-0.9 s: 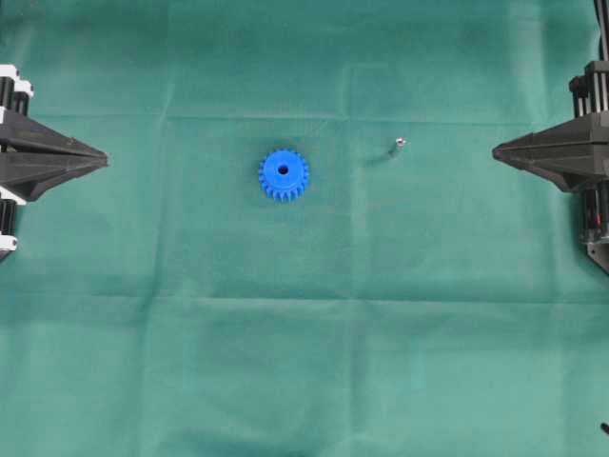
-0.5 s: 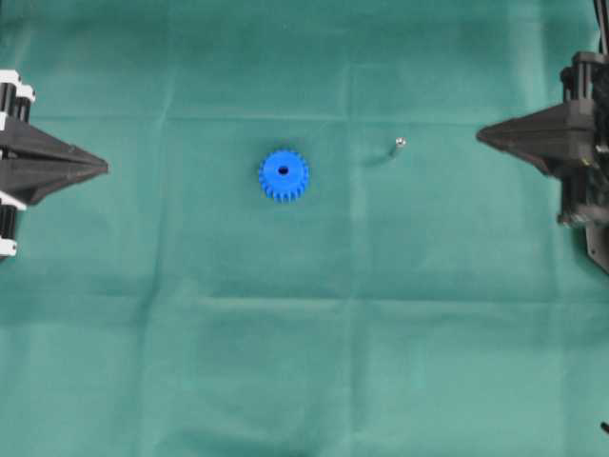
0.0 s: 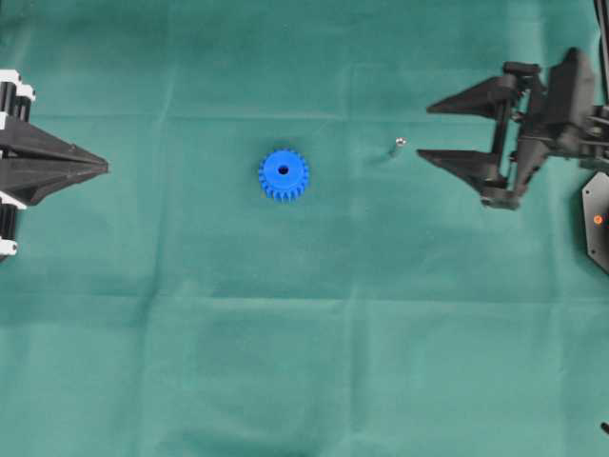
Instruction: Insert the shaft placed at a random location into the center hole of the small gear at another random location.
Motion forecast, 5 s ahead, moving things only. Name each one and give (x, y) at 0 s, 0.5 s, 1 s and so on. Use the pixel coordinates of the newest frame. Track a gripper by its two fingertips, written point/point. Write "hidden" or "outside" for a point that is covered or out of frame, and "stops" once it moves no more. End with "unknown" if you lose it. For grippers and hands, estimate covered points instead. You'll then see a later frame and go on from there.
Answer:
small metal shaft: (398, 148) (398, 148) (398, 148) (397, 146) (403, 139) (410, 133) (385, 137) hidden hidden hidden hidden
right gripper: (426, 109)/(417, 152) (399, 120)/(389, 158) (392, 124)/(384, 152) (389, 132)/(386, 143) (396, 125)/(393, 136) (403, 118)/(400, 128) (377, 122)/(374, 133) (319, 132)/(316, 143) (277, 136)/(274, 147) (267, 136)/(265, 147) (267, 138)/(265, 150)

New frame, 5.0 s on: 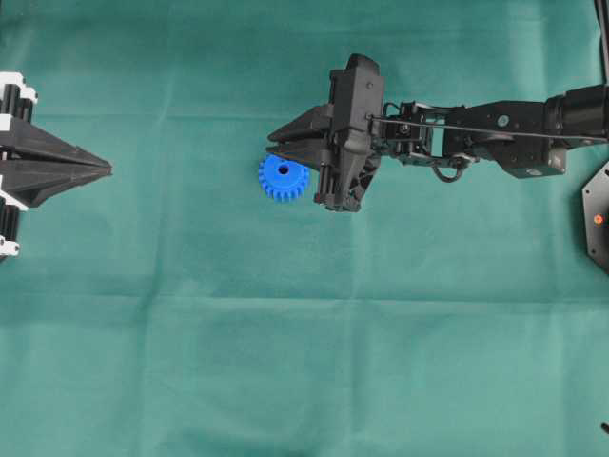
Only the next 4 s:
right gripper: (267, 138)/(265, 149) (268, 150)/(265, 162) (269, 156)/(267, 167) (270, 158)/(268, 168) (271, 160)/(269, 170) (272, 152)/(268, 180) (269, 141)/(264, 182) (271, 135)/(265, 177) (316, 135)/(310, 178)

